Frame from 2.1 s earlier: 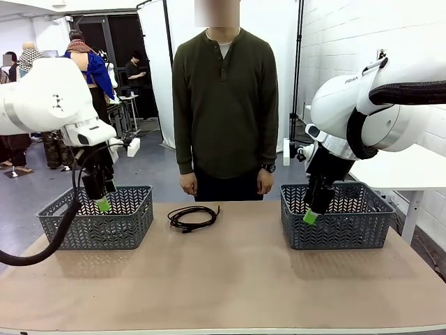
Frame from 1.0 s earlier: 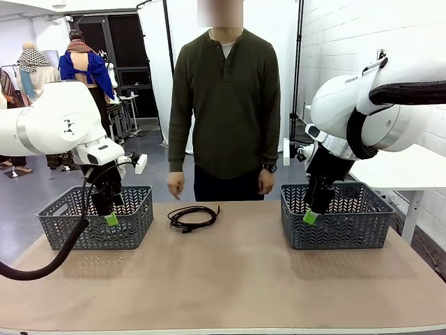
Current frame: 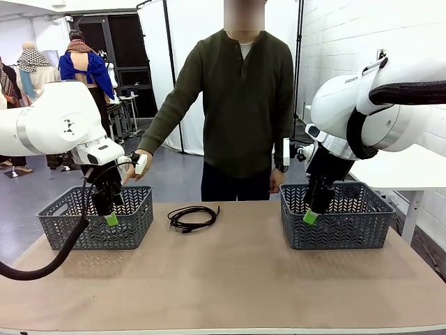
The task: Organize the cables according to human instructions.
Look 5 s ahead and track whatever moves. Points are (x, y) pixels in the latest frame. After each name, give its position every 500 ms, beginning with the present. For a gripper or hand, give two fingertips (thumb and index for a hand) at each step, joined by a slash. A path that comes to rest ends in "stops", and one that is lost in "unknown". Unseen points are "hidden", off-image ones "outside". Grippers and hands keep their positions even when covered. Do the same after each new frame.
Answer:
hand on the right: (271, 191)/(274, 193) (280, 190)/(283, 193) (275, 191)/(278, 193) (269, 191)/(272, 194) (264, 191)/(267, 194) (259, 191)/(262, 194) stops
robot's left gripper: (114, 224)/(121, 206) (114, 224)/(121, 206) (114, 224)/(121, 206) (133, 223)/(135, 207) (170, 218)/(168, 204) (181, 211)/(178, 199) (182, 212)/(180, 200) (184, 211)/(181, 199) (199, 223)/(193, 210) (208, 230)/(201, 217) (208, 230)/(201, 217)

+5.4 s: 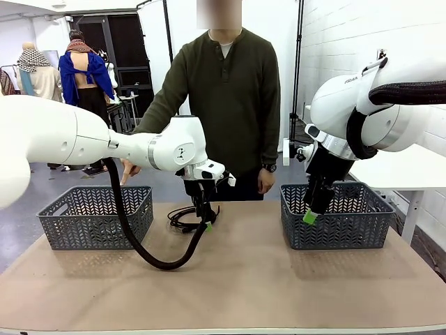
robot's left gripper: (208, 230)/(201, 217) (208, 226)/(201, 213) (208, 220)/(200, 209) (214, 217)/(206, 206) (213, 218)/(205, 207) (213, 218)/(205, 206) (213, 218)/(205, 206) (211, 223)/(203, 212) (211, 229)/(203, 218) (211, 227)/(203, 215) (212, 222)/(204, 211)

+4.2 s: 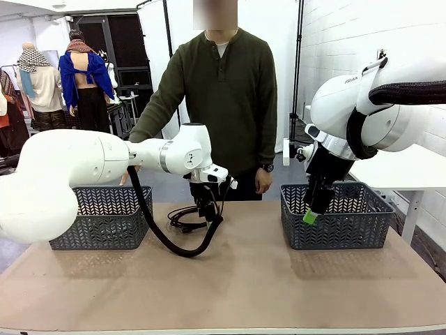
robot's left gripper: (211, 229)/(203, 217) (212, 224)/(203, 213) (212, 220)/(203, 210) (212, 222)/(204, 211) (212, 222)/(204, 211) (213, 225)/(204, 213) (214, 228)/(204, 217) (213, 230)/(203, 219) (213, 233)/(203, 221) (211, 235)/(205, 227) (208, 232)/(206, 230)

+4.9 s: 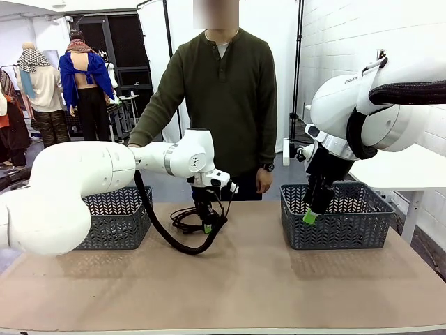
coiled black cable: (197, 220) (196, 208) (196, 196) (186, 176) (165, 162) (149, 159) (145, 163) (140, 161) (131, 162) (112, 171) (102, 184)
hand on the left: (132, 174)/(121, 185) (133, 175)/(121, 185) (135, 175)/(121, 184) (163, 181)/(152, 186) (189, 189)/(187, 191) (188, 191)/(185, 193) (188, 190)/(185, 192) (189, 189)/(186, 191) (190, 188)/(187, 191) (191, 188)/(189, 191) (193, 188)/(191, 191)
robot's left gripper: (209, 232)/(206, 229) (209, 228)/(208, 226) (207, 207)/(206, 205) (195, 185)/(194, 184) (171, 170)/(171, 168) (144, 172)/(144, 170) (147, 174)/(147, 172) (147, 173)/(147, 171) (125, 171)/(126, 169) (103, 183)/(105, 181) (93, 195)/(95, 193)

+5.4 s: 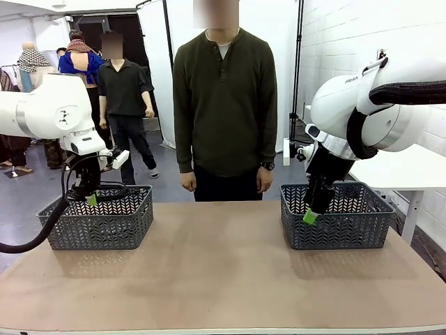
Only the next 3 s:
coiled black cable: (101, 193) (102, 202) (103, 211) (104, 221) stops
robot's left gripper: (93, 204)/(94, 202) (95, 205)/(97, 203) (98, 203)/(99, 201) (97, 204)/(100, 200) (92, 201)/(101, 190) (89, 192)/(101, 178) (90, 192)/(102, 178)

